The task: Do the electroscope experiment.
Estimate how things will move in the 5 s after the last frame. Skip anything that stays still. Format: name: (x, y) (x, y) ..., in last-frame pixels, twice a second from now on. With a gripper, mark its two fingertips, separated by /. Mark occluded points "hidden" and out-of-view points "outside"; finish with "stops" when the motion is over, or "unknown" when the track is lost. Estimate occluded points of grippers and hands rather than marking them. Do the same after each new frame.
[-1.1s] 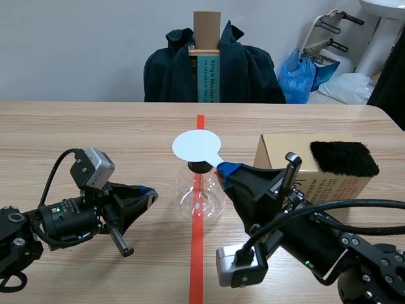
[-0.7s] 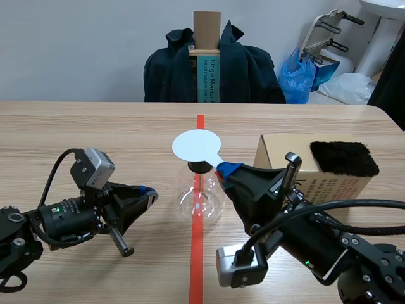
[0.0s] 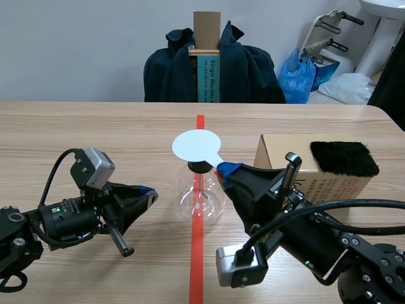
white round paddle with red-taped handle: (201, 151) (216, 142) (242, 129) (264, 123) (241, 130) (213, 141) (218, 141) (239, 135) (259, 130) (250, 133) (223, 143)
robot's right gripper: (225, 170)/(225, 169) (226, 169)/(226, 168) (257, 147)/(258, 146) (283, 139)/(283, 138) (256, 148)/(256, 147) (232, 162)/(232, 161) (229, 164)/(229, 163) (251, 150)/(251, 149) (277, 141)/(277, 140) (271, 147)/(271, 146) (236, 161)/(236, 161)

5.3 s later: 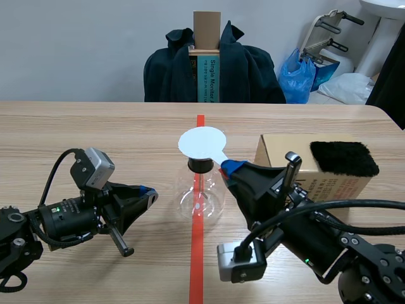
white round paddle with red-taped handle: (206, 148) (206, 148) (234, 136) (271, 118) (306, 91) (309, 148) (303, 154) (297, 160) stops
robot's left gripper: (156, 196)/(156, 196) (156, 196)/(156, 196) (156, 196)/(156, 196) (156, 194)/(156, 194) (155, 193)/(155, 193) (147, 198)/(147, 198) (119, 206)/(119, 206) (98, 175)/(143, 236) stops
robot's right gripper: (229, 167)/(229, 166) (227, 169)/(227, 168) (246, 155)/(247, 154) (282, 138)/(282, 138) (317, 107)/(317, 106) (321, 162)/(322, 161) (307, 174)/(307, 173) (301, 186)/(317, 158) (312, 200)/(340, 164) (364, 190)/outside (384, 66)/outside

